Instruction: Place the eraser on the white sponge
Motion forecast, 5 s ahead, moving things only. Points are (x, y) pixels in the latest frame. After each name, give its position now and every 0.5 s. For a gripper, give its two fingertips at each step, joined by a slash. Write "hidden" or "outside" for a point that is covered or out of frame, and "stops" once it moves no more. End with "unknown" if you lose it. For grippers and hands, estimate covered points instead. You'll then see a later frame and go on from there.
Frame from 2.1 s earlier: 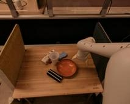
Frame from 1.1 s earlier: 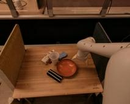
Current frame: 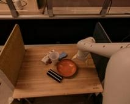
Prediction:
robot's right gripper: (73, 61)/(86, 66) (70, 63)/(83, 63) (65, 65)/(78, 63) (59, 68)/(71, 64) (53, 73)/(64, 66) (50, 75)/(60, 66) (48, 76)/(57, 66) (45, 78)/(52, 67) (43, 81)/(49, 70) (45, 81)/(51, 70) (47, 81)/(53, 71)

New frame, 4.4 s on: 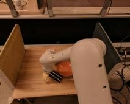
black eraser with white stripes: (55, 76) (54, 75) (54, 75) (54, 74) (57, 65) (61, 57) (70, 55) (71, 52) (74, 45) (71, 49) (66, 51)
orange bowl: (67, 68) (67, 68) (67, 68) (67, 68) (68, 66) (69, 64) stops
robot's right gripper: (44, 81)/(50, 70) (47, 81)/(53, 70) (48, 78)/(51, 73) (49, 72)/(49, 72) (50, 59)/(51, 59) (57, 51)/(58, 51) (66, 50)/(67, 49) (69, 46)/(70, 45) (72, 39)/(72, 38) (68, 44)/(69, 44) (64, 47)/(65, 47)

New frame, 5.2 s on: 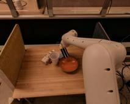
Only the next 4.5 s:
black eraser with white stripes: (64, 52) (63, 51) (64, 49) (65, 49) (65, 51) (64, 52) (62, 52) (61, 53) stops
robot's right gripper: (62, 48)/(63, 47) (60, 47)/(60, 47) (61, 45)/(62, 44) (63, 45)/(63, 44) (62, 48)/(63, 48) (61, 48)/(62, 47) (59, 48)/(59, 48) (57, 50)/(58, 50) (56, 51)/(59, 49) (54, 52)/(61, 48)

